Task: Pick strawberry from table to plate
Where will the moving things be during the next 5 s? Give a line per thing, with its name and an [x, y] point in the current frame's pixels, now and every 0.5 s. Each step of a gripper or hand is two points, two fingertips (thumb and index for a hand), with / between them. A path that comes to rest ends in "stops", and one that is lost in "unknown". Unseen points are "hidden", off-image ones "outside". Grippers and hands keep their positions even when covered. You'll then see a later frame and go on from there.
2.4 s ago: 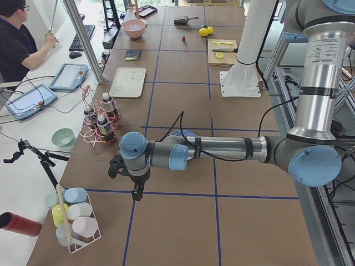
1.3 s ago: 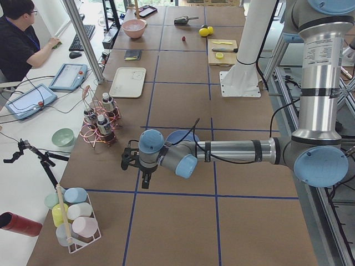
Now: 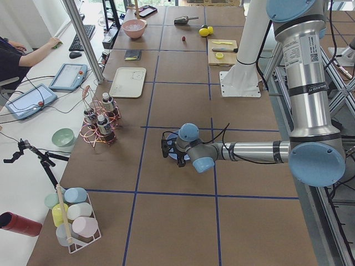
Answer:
blue plate: [183, 142] [183, 142] [183, 142] [183, 142] [183, 142] [182, 142] [177, 139] [165, 123] [154, 107] [160, 94] [167, 81]
green-handled reacher stick: [63, 30] [63, 31] [63, 31] [60, 26] [55, 18] [51, 13] hidden hidden hidden hidden hidden
human hand (no watch) on the left: [55, 38]/[61, 41] [55, 38]/[61, 41] [55, 38]/[61, 41] [52, 29]/[56, 33] [48, 18]/[49, 22] [44, 8]/[44, 13] outside outside outside outside outside
robot's left gripper: [178, 164]/[176, 150] [179, 164]/[178, 152] [178, 160]/[178, 157] [179, 162]/[178, 155] [180, 163]/[179, 155] [181, 162]/[180, 156] [181, 155]/[180, 154] [175, 146]/[175, 145] [159, 121]/[158, 120] [161, 96]/[161, 95] [174, 89]/[173, 89]

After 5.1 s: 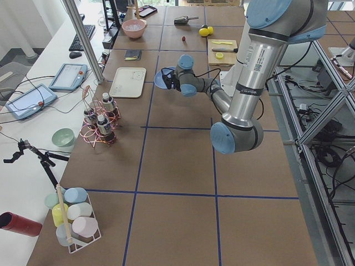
blue plate: [168, 79] [174, 80] [178, 81] stops
robot's left gripper: [175, 89]/[175, 88] [183, 88]/[182, 87] [186, 90]/[183, 85] [179, 91]/[174, 80] [164, 91]/[158, 79] [159, 99]/[157, 87] [151, 114]/[153, 101] [147, 123]/[150, 110] stops
robot's right gripper: [168, 3]/[167, 0] [168, 4]/[168, 1] [168, 4]/[168, 1] [168, 9]/[168, 6] [168, 22]/[169, 18] [172, 30]/[173, 27] [178, 34]/[178, 30] [181, 40]/[181, 35] [183, 42]/[182, 37] stops

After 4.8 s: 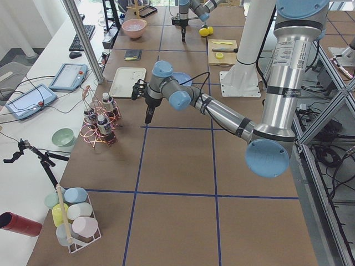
red strawberry: [184, 39] [182, 37] [174, 41] [168, 47] [171, 66] [173, 77] [174, 80] [176, 83] [177, 82] stops
green-handled reacher stick: hidden hidden hidden hidden hidden hidden hidden hidden hidden [14, 20] [29, 21]
human hand (no watch) on the left: outside outside outside outside outside outside outside outside outside [12, 7]/[11, 10] [24, 16]/[25, 20]
human hand (with watch) on the right: outside outside outside outside outside outside outside [79, 9]/[82, 12] [47, 16]/[49, 20] [26, 21]/[28, 26] [39, 18]/[42, 22]
robot's left gripper: [147, 123]/[150, 110] [146, 123]/[149, 110] [137, 131]/[143, 118] [130, 149]/[139, 136] [132, 159]/[141, 146] stops
robot's right gripper: [183, 42]/[183, 40] [181, 40]/[180, 38] [171, 41]/[171, 39] [167, 48]/[167, 47] [170, 70]/[171, 67] [172, 83]/[173, 80] [175, 85]/[175, 83] [176, 84]/[177, 82] [177, 82]/[178, 79] [175, 82]/[178, 75] [165, 59]/[167, 53]

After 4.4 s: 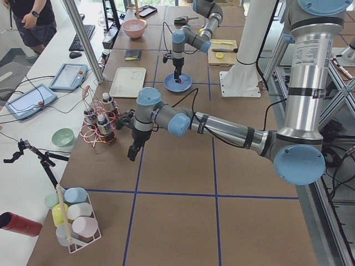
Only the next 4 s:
green-handled reacher stick: [11, 19] [25, 21] [39, 22] [52, 24] [58, 28] [62, 31] [63, 32] stops
human hand (no watch) on the left: [9, 5]/[7, 8] [21, 14]/[21, 17] [33, 23]/[35, 27] [44, 30]/[47, 35] [51, 33]/[54, 38] [49, 41]/[51, 46] [39, 52]/[39, 57] [41, 55]/[43, 58] [43, 57]/[48, 60]
human hand (with watch) on the right: [22, 22]/[24, 27] [35, 19]/[38, 23] [49, 17]/[52, 19] [60, 15]/[64, 16] [61, 19]/[66, 21] [60, 27]/[65, 28] [57, 36]/[63, 37] stops
robot's left gripper: [132, 160]/[141, 147] [133, 160]/[142, 147] [135, 160]/[143, 146] [135, 171]/[145, 156] [140, 184]/[149, 167] [147, 196]/[156, 178] [150, 201]/[157, 182] [150, 197]/[156, 178] [151, 196]/[157, 177]
robot's right gripper: [176, 83]/[179, 76] [168, 68]/[171, 61] [159, 36]/[160, 30] [161, 15]/[159, 9] [170, 4]/outside [175, 3]/outside stops

